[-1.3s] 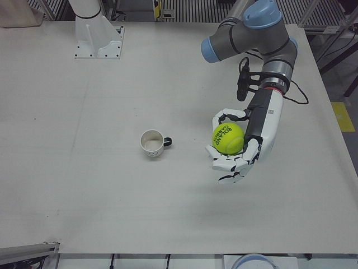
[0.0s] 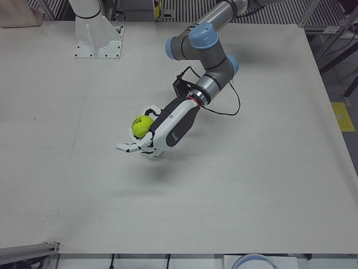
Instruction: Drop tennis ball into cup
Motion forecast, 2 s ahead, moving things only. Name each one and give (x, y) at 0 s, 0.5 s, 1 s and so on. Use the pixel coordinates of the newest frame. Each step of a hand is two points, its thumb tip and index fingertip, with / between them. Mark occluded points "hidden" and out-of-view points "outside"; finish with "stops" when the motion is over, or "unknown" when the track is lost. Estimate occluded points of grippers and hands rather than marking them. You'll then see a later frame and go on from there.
yellow tennis ball: (143, 127) (147, 134) (151, 142) stops
white five-fingered robot hand: (142, 118)/(130, 131) (139, 118)/(127, 135) (136, 118)/(123, 139) (151, 123)/(139, 151) (167, 128)/(157, 162)

